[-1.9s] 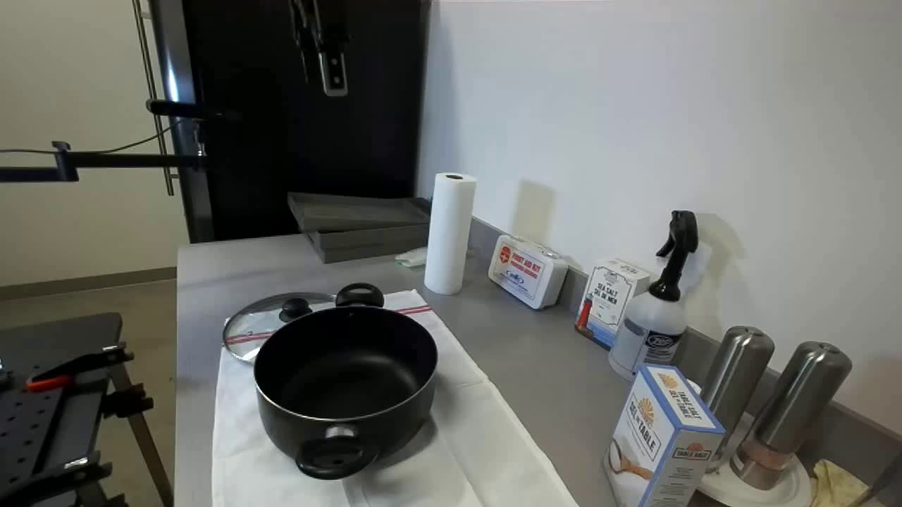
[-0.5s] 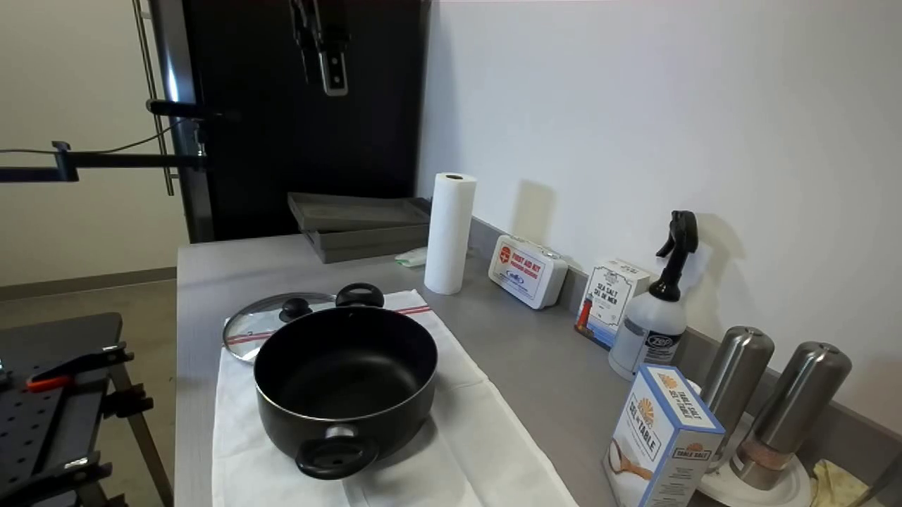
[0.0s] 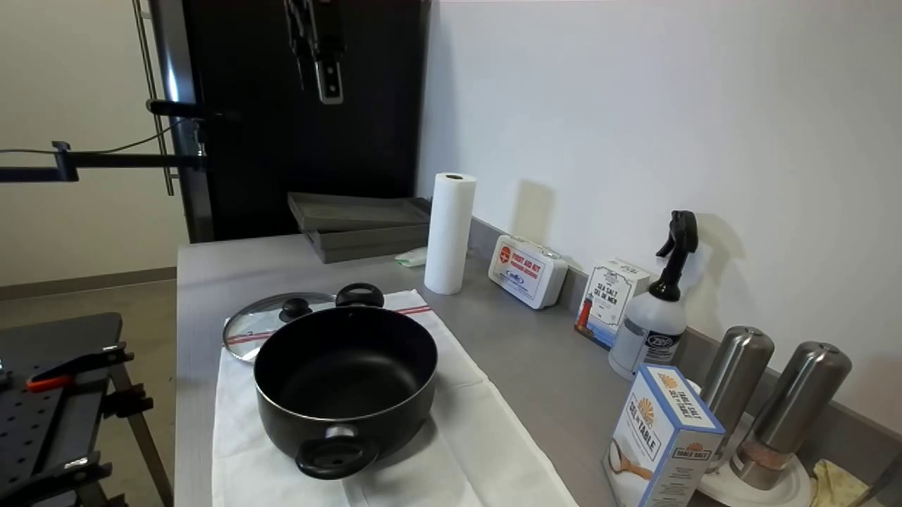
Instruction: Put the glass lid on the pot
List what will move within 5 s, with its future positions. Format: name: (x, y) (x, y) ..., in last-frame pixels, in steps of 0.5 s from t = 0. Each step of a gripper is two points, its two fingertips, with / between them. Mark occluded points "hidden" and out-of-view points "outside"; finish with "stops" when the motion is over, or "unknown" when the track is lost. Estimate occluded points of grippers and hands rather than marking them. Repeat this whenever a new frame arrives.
gripper: (334, 105)/(316, 97) (316, 156)/(298, 143) (302, 203)/(283, 187) (303, 240)/(285, 223) (303, 275)/(288, 255) (306, 296)/(292, 275) (306, 310)/(293, 288) (297, 322)/(285, 300) (304, 320)/(291, 299) (304, 317)/(296, 306) (303, 316)/(296, 305)

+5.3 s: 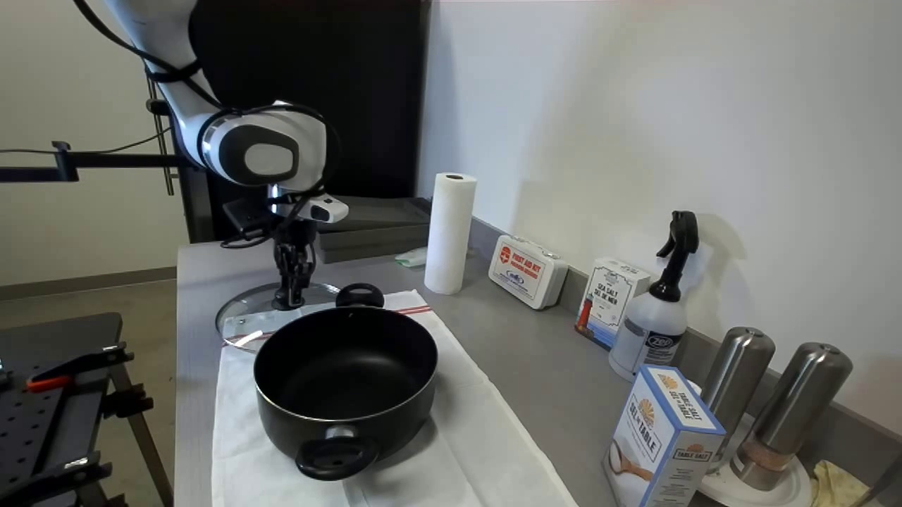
glass lid with black knob: (286, 317) (261, 293) (270, 284) (281, 277) (302, 283) (326, 301) (339, 326) (343, 344) (349, 355) stops
gripper: (296, 304)/(288, 294) (274, 280)/(265, 271) (266, 259)/(257, 251) (284, 252)/(277, 243) (313, 266)/(309, 255) (335, 282)/(334, 269) (349, 308)/(352, 292) (350, 327)/(355, 309) (356, 338)/(361, 320) stops

